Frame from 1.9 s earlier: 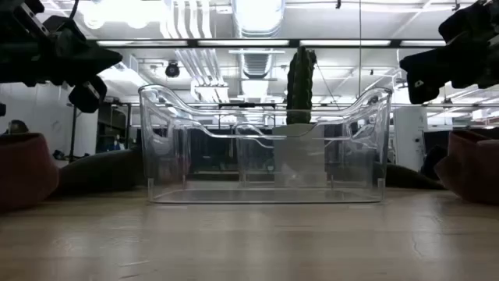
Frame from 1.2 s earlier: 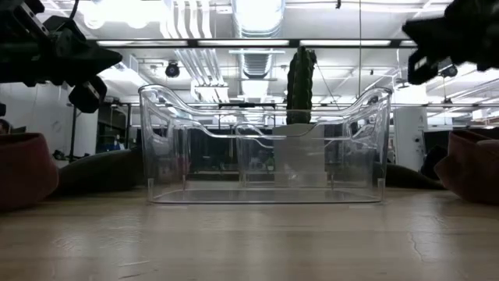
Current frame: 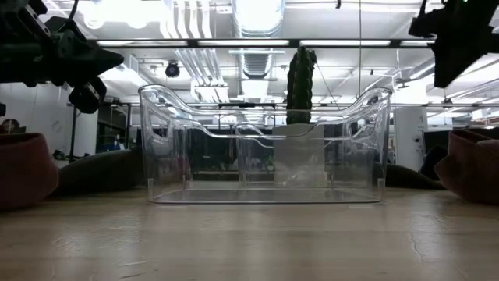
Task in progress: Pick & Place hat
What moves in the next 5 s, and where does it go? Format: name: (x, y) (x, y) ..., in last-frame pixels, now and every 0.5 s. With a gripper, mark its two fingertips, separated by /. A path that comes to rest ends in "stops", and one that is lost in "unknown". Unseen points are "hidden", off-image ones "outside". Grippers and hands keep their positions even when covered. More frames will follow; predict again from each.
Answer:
black baseball cap: (413, 176) (413, 176) (413, 176) (413, 176) (413, 176) (413, 176) (414, 173) (415, 170) (420, 115) (407, 56) (385, 24)
robot's right gripper: (439, 89)/(443, 90) (445, 114)/(470, 114) (438, 120)/(473, 120) (439, 136)/(473, 132) (424, 149)/(453, 146) (430, 164)/(459, 159) (432, 172)/(443, 170) (435, 154)/(436, 154) (429, 87)/(430, 87) (385, 21)/(385, 21) outside

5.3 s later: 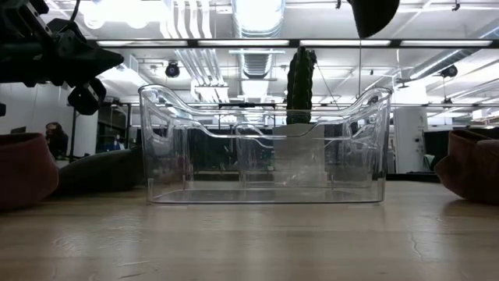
black baseball cap: (371, 5) (320, 12) (293, 73) (296, 92) (298, 110) (300, 130) (302, 154) (302, 164) stops
robot's left gripper: (120, 67)/(120, 67) (120, 67)/(120, 67) (120, 67)/(120, 67) (120, 67)/(120, 67) (120, 67)/(120, 67) (120, 67)/(120, 67) (120, 67)/(120, 67) (120, 67)/(120, 67) (128, 57)/(128, 57) (119, 3)/(119, 3) outside
robot's right gripper: outside outside (285, 47)/(285, 47) (286, 75)/(286, 76) (288, 98)/(288, 99) (287, 100)/(287, 102) (287, 100)/(289, 107) (296, 55)/(294, 64) outside/(324, 6) outside outside

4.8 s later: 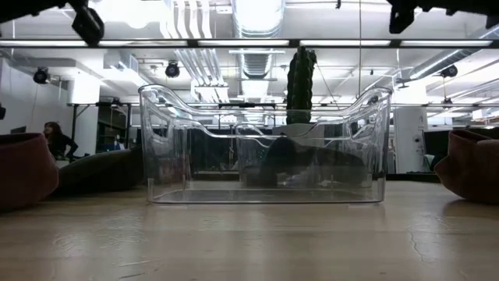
robot's left gripper: outside (110, 60)/(110, 60) (37, 80)/(37, 80) (32, 103)/(32, 103) (34, 108)/(34, 108) (35, 118)/(36, 118) outside/(11, 116) outside/(13, 134) outside/(2, 153) outside/(1, 167) outside/(14, 165)
robot's right gripper: outside outside outside outside outside outside outside outside/(376, 1) stops

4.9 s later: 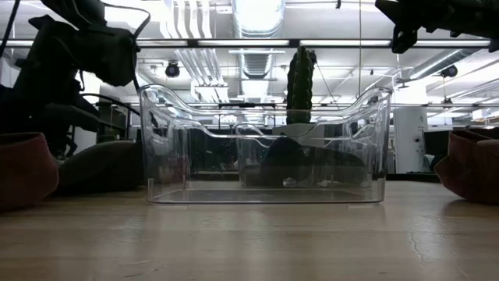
dark grey baseball cap: (104, 168) (105, 171) (104, 171) (101, 173) (130, 144) (180, 93) (230, 42) (253, 23) (258, 26) (251, 28) (251, 29)
robot's left gripper: outside/(13, 167) (11, 160)/(26, 161) (14, 164)/(26, 163) (27, 175)/(30, 174) (49, 123)/(50, 123) (127, 42)/(127, 41) (193, 25)/(193, 24) (228, 25)/(228, 24) (223, 28)/(224, 27) (215, 28)/(216, 28) (216, 28)/(216, 28)
robot's right gripper: outside/(376, 2) outside/(376, 1) outside/(376, 1) outside/(376, 1) outside/(376, 1) outside/(376, 1) outside/(353, 10) (315, 10)/(315, 23) (293, 15)/(295, 26) (294, 6)/(296, 18) (291, 13)/(294, 24)

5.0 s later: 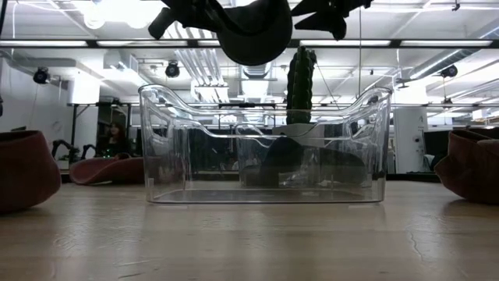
dark grey baseball cap: (251, 29) (257, 31) (262, 31) (281, 41) (300, 53) (300, 64) (294, 99) (296, 114) (298, 115) (297, 114) (282, 136)
robot's left gripper: (216, 28)/(216, 28) (221, 31)/(222, 30) (224, 31)/(228, 27) (216, 29)/(219, 25) (176, 55)/(179, 52) (167, 61)/(170, 59) (165, 63)/(168, 60) (163, 66)/(166, 64) (162, 70)/(165, 68) stops
robot's right gripper: (291, 13)/(294, 24) (276, 20)/(280, 31) (277, 25)/(278, 25) (294, 38)/(294, 38) (315, 54)/(315, 54) (314, 68)/(314, 68) (310, 103)/(310, 103) (309, 117)/(309, 118) (316, 117)/(312, 120) (317, 95)/(313, 99) (295, 98)/(292, 101)

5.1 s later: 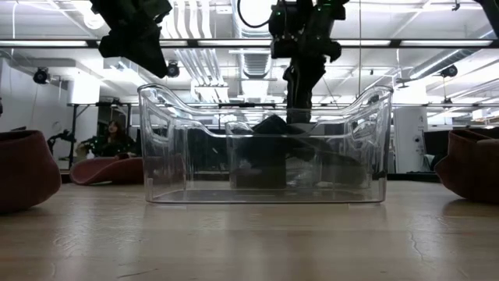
robot's left gripper: (163, 73)/(166, 71) (163, 73)/(165, 71) (165, 73)/(169, 71) (166, 73)/(168, 71) (165, 74)/(168, 72) (158, 87)/(161, 86) stops
robot's right gripper: (296, 103)/(293, 105) (282, 91)/(279, 92) (275, 128)/(272, 130) (287, 135)/(284, 137) (301, 76)/(298, 79) (382, 58)/(382, 63) outside outside outside outside outside

